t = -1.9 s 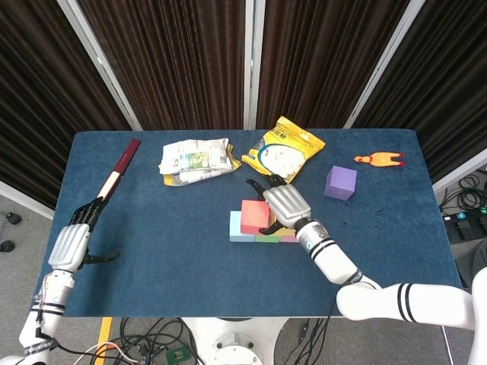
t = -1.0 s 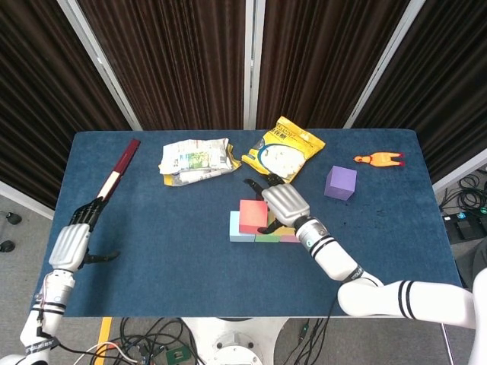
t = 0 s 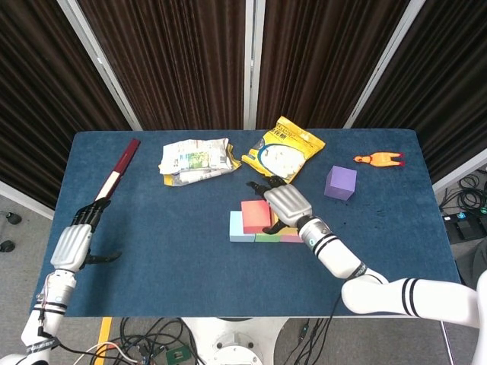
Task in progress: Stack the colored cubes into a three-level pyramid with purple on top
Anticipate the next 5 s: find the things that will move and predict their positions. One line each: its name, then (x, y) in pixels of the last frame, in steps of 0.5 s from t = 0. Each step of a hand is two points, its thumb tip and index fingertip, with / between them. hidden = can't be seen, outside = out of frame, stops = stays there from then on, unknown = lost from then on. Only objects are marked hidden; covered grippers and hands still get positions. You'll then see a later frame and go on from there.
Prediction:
right hand: (263, 230)/(247, 183) (266, 232)/(251, 181) (301, 221)/(296, 172) (316, 218)/(315, 170) (305, 223)/(299, 176) (300, 225)/(293, 176) (300, 219)/(296, 170) (294, 209)/(294, 156) (302, 201)/(303, 148) (337, 200)/(343, 151) (340, 200)/(347, 154)

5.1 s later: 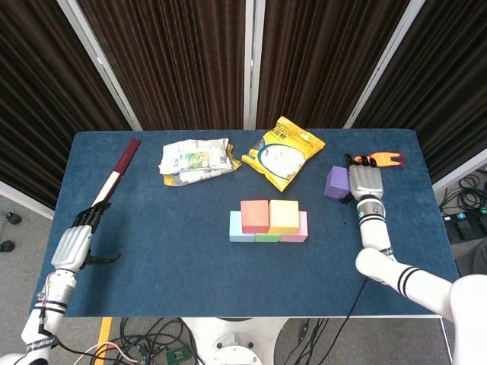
purple cube: (340, 183) (334, 176) (316, 181) (287, 201) (277, 205) (277, 205) (275, 206) (272, 206) stops
left hand: (120, 255)/(110, 203) (122, 254)/(111, 202) (122, 253)/(112, 200) (122, 253)/(111, 200) (120, 254)/(109, 200) (119, 254)/(107, 201) (117, 254)/(103, 201) stops
right hand: (339, 200)/(345, 154) (334, 190)/(340, 139) (317, 195)/(318, 138) (289, 215)/(281, 156) (280, 218)/(267, 162) (278, 217)/(266, 162) (277, 219)/(263, 163) (273, 219)/(260, 164) stops

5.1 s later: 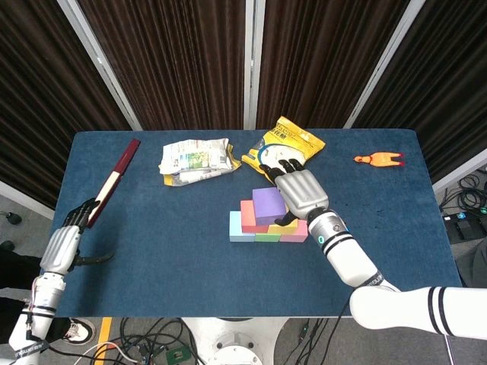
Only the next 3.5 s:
left hand: (114, 252)/(100, 201) (116, 253)/(101, 200) (115, 253)/(100, 202) (114, 253)/(100, 202) (114, 254)/(101, 202) (114, 254)/(101, 201) (112, 254)/(99, 200) (100, 254)/(92, 201)
right hand: (275, 221)/(259, 166) (289, 220)/(276, 163) (275, 218)/(263, 161) (274, 219)/(263, 162) (275, 220)/(263, 163) (283, 222)/(270, 165) (314, 228)/(304, 169) (369, 255)/(374, 199)

